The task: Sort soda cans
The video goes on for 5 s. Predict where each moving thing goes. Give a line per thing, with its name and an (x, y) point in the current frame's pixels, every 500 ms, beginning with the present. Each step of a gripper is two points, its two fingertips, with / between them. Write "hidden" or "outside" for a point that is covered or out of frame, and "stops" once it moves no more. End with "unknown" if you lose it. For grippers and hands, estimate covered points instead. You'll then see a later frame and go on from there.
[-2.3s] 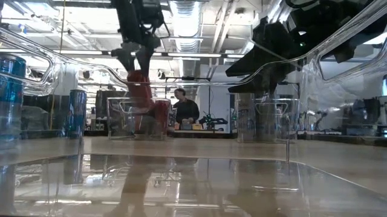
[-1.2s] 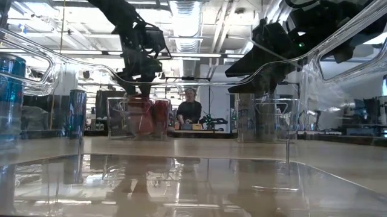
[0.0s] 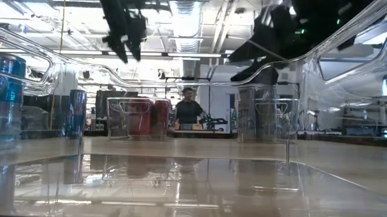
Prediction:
robot's left gripper: (128, 62)/(139, 61) (136, 23)/(143, 9) (147, 26)/(145, 5) (154, 7)/outside outside outside outside outside outside stops
robot's right gripper: (230, 59)/(232, 81) (275, 52)/(279, 74) (327, 23)/(321, 63) outside outside outside outside outside outside outside outside

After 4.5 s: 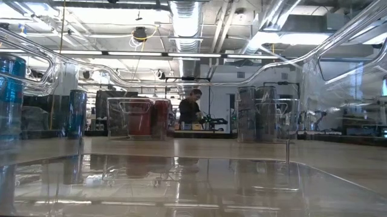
dark red soda can: hidden hidden hidden hidden (347, 65) (278, 59) (212, 59) (193, 63) (183, 63) (179, 60) (176, 55)
robot's left gripper: outside outside outside outside outside (120, 9)/outside (121, 21)/(126, 10) (126, 39)/(136, 34) (132, 54)/(141, 49) (140, 47)/(145, 41) (141, 53)/(147, 51)
robot's right gripper: outside outside outside outside outside (262, 36)/(279, 48) (208, 50)/(223, 62) (192, 52)/(205, 64) (185, 54)/(195, 66) (184, 46)/(193, 60) (183, 39)/(191, 56)

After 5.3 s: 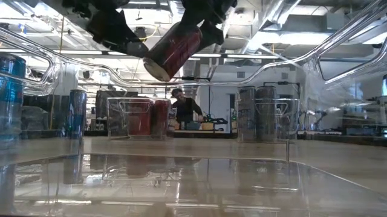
dark red soda can: (174, 52) (167, 48) (165, 46) (166, 44) (161, 22) (147, 12) (144, 16) (149, 21) (149, 23) (146, 27) (143, 30)
robot's left gripper: (146, 56)/(148, 52) (160, 57)/(162, 50) (160, 58)/(162, 52) (161, 55)/(163, 48) (157, 34)/(159, 24) (142, 23)/(145, 11) (141, 25)/(144, 12) (147, 33)/(151, 22) (147, 35)/(152, 25) (148, 40)/(153, 30) (141, 43)/(147, 36)
robot's right gripper: (179, 35)/(188, 53) (174, 30)/(183, 48) (172, 27)/(179, 44) (173, 23)/(179, 44) outside/(192, 23) outside outside/(164, 7) outside/(158, 14) outside/(159, 16) outside/(145, 16) (143, 0)/(148, 22)

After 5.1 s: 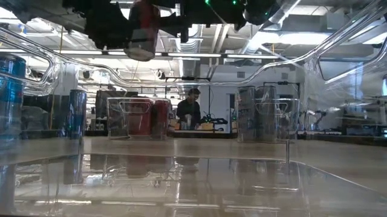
dark red soda can: (143, 31) (143, 27) (144, 27) (145, 27) (145, 29) (147, 38) (153, 54) (160, 70) (157, 67) (152, 59) (147, 50)
robot's left gripper: (142, 44)/(147, 36) (142, 43)/(148, 34) (143, 41)/(148, 32) (143, 40)/(148, 31) (144, 42)/(149, 32) (143, 45)/(148, 36) (139, 52)/(145, 47) (120, 54)/(131, 53) (116, 53)/(126, 52) (117, 52)/(127, 50) (129, 57)/(138, 57)
robot's right gripper: outside/(147, 21) outside/(147, 18) outside/(147, 18) outside/(148, 20) (132, 3)/(139, 25) (133, 5)/(138, 26) (138, 19)/(143, 36) (147, 48)/(154, 59) (150, 61)/(155, 73) (159, 60)/(160, 69) (140, 28)/(137, 37)

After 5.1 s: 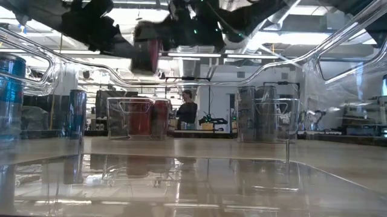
dark red soda can: (146, 49) (146, 48) (145, 47) (145, 48) (150, 54) (153, 55) (152, 57) (154, 57) (153, 58) (156, 63) (161, 72)
robot's left gripper: (133, 56)/(140, 55) (139, 57)/(146, 55) (139, 56)/(146, 55) (140, 60)/(147, 57) (146, 69)/(153, 68) (148, 68)/(154, 65) (147, 70)/(153, 68) (148, 69)/(154, 67) (147, 70)/(153, 68) (141, 78)/(147, 78) (127, 78)/(135, 81)
robot's right gripper: (138, 23)/(136, 32) (136, 15)/(134, 27) (141, 21)/(140, 40) (157, 12)/(160, 30) (194, 20)/(195, 31) outside/(194, 11) (159, 26)/(165, 41) (152, 37)/(157, 52) (152, 39)/(156, 51) (156, 44)/(160, 54) (159, 58)/(165, 65)

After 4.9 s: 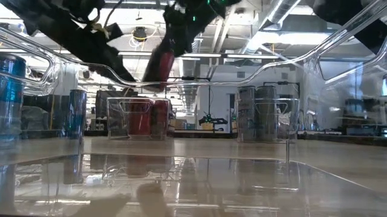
dark red soda can: (160, 68) (165, 88) (163, 102) (160, 115) stops
robot's left gripper: (129, 80)/(136, 84) (122, 67)/(131, 66) (121, 65)/(131, 62) (122, 64)/(131, 62) (122, 64)/(131, 61) (122, 64)/(131, 61) (120, 64)/(129, 61) (107, 46)/(110, 33) (93, 53)/(105, 46) (76, 67)/(95, 66) (70, 86)/(89, 87)
robot's right gripper: (157, 52)/(162, 60) (160, 70)/(166, 75) (156, 74)/(161, 78) (158, 97)/(164, 99) (157, 99)/(162, 103) (160, 98)/(168, 100) (163, 80)/(171, 84) (185, 40)/(192, 51) (223, 5)/(222, 33) outside/(239, 16) outside/(235, 23)

